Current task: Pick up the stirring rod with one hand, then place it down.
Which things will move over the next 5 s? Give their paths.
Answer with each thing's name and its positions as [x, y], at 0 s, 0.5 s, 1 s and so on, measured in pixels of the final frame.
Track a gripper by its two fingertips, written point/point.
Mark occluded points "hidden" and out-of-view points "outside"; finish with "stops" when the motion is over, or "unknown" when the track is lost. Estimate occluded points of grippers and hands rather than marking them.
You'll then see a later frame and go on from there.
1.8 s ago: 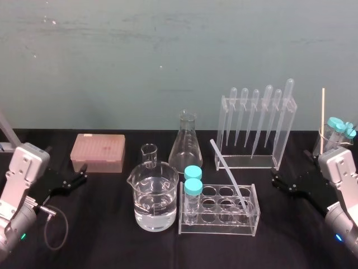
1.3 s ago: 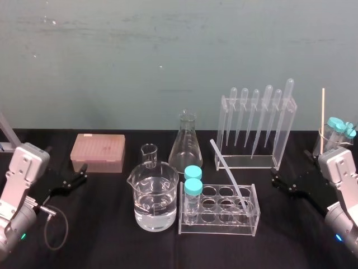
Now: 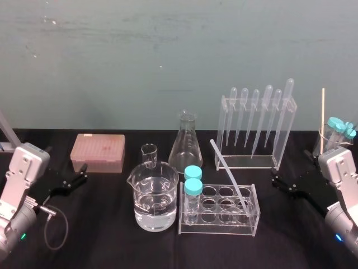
translucent white stirring rod: [230, 179] [230, 179] [230, 179] [230, 179] [230, 179] [230, 179] [231, 178] [235, 156] [242, 142] [251, 144] [250, 142]
robot's right gripper: [272, 168]/[302, 152] [270, 130]/[304, 114] [221, 146]/[249, 122] [208, 158]/[230, 138] [205, 159]/[226, 140] [208, 156]/[223, 142] [214, 152]/[219, 147] [222, 133]/[224, 132] [248, 80]/[251, 78] [247, 116]/[249, 114] [247, 114]/[249, 112]

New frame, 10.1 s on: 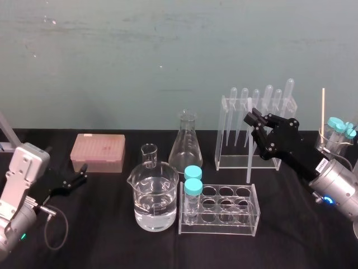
translucent white stirring rod: [250, 141] [249, 141] [247, 149] [244, 165] [239, 177] [236, 184] [236, 185] [233, 191] [232, 194] stops
robot's right gripper: [247, 113]/[249, 111] [247, 113]/[249, 111] [241, 120]/[243, 118] [240, 140]/[242, 138] [229, 153]/[231, 150] [227, 160]/[228, 158] [227, 160]/[228, 157] [221, 164]/[228, 151] [217, 170]/[232, 145] [251, 111]/[278, 91] [273, 157]/[301, 141]

